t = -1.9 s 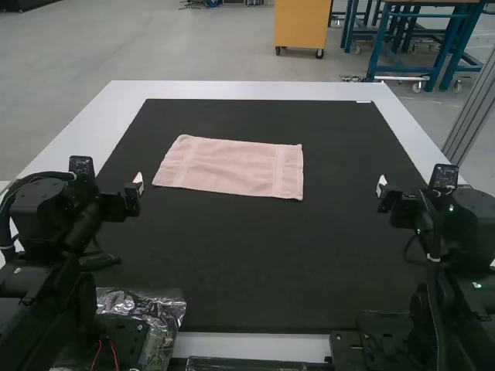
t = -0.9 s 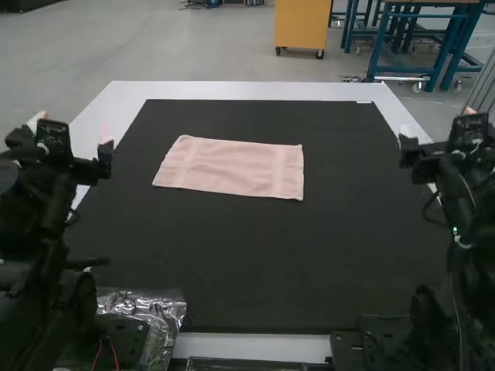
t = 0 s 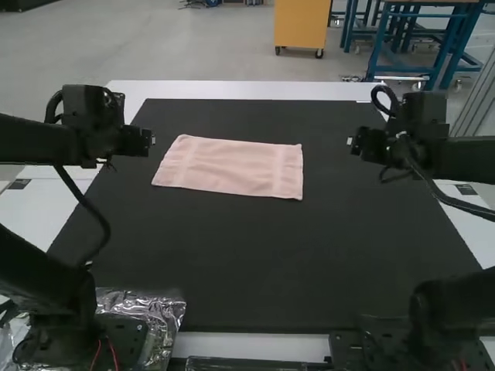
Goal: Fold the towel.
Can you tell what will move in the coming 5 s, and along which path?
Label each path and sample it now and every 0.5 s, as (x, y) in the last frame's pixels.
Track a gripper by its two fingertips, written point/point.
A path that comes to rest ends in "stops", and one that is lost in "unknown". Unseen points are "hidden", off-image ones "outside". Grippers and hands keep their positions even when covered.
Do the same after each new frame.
robot's left gripper: (115, 136)/(151, 138) (127, 144)/(161, 146) (141, 167)/(172, 170) (137, 155)/(167, 157) (140, 150)/(169, 151) (145, 152)/(173, 153) (148, 150)/(175, 151) (163, 151)/(169, 151) (173, 150)/(173, 150) (170, 139)/(170, 139) (166, 143)/(166, 143)
robot's right gripper: (349, 139)/(383, 142) (326, 160)/(357, 161) (307, 168)/(335, 167) (297, 162)/(323, 161) (292, 159)/(317, 157) (288, 156)/(313, 154) (287, 154)/(311, 152) (300, 154)/(300, 154) (300, 154)/(300, 154) (307, 148)/(307, 148) (309, 148)/(309, 148)

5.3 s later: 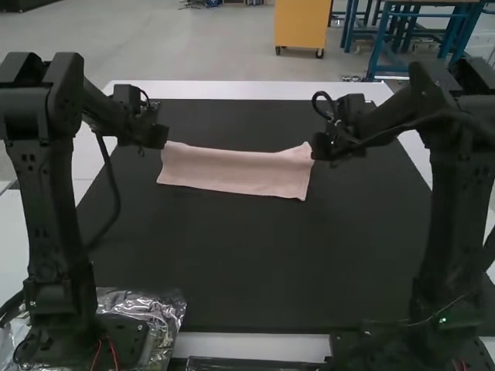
pink towel: (237, 171) (236, 176) (235, 178) (234, 179) (234, 179) (249, 179) (275, 178) (263, 176) (251, 177) (241, 176) (238, 176)
robot's left gripper: (163, 141)/(163, 141) (160, 147)/(160, 147) (152, 168)/(166, 169) (135, 162)/(164, 163) (131, 151)/(161, 150) (130, 145)/(160, 143) (130, 144)/(160, 142) (140, 142)/(170, 142) (139, 145)/(169, 145) stops
robot's right gripper: (311, 149)/(311, 149) (311, 162)/(311, 162) (301, 185)/(317, 186) (291, 173)/(316, 175) (289, 178)/(314, 180) (296, 189)/(296, 189) (343, 171)/(343, 171) (295, 164)/(295, 164) (256, 170)/(256, 170) (229, 166)/(229, 166) (204, 163)/(223, 160)

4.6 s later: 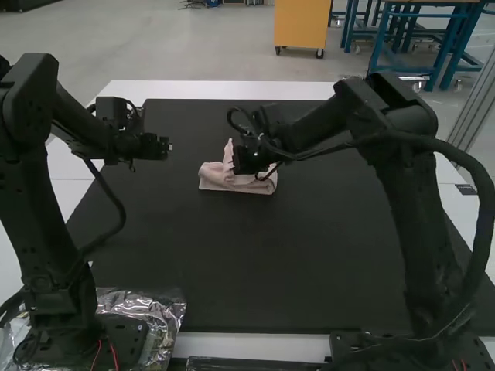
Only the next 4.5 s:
robot's left gripper: (139, 147)/(169, 147) (137, 143)/(167, 143) (132, 140)/(163, 140) (139, 119)/(172, 121) (124, 60)/(164, 64) outside outside outside/(9, 5) (71, 117)/(122, 122) (87, 170)/(130, 166)
robot's right gripper: (224, 166)/(224, 166) (210, 161)/(221, 159) (229, 160)/(229, 160) (230, 176)/(230, 176) (228, 137)/(233, 137) (298, 7)/(331, 11) outside outside (413, 117)/(468, 116) (392, 177)/(437, 179)

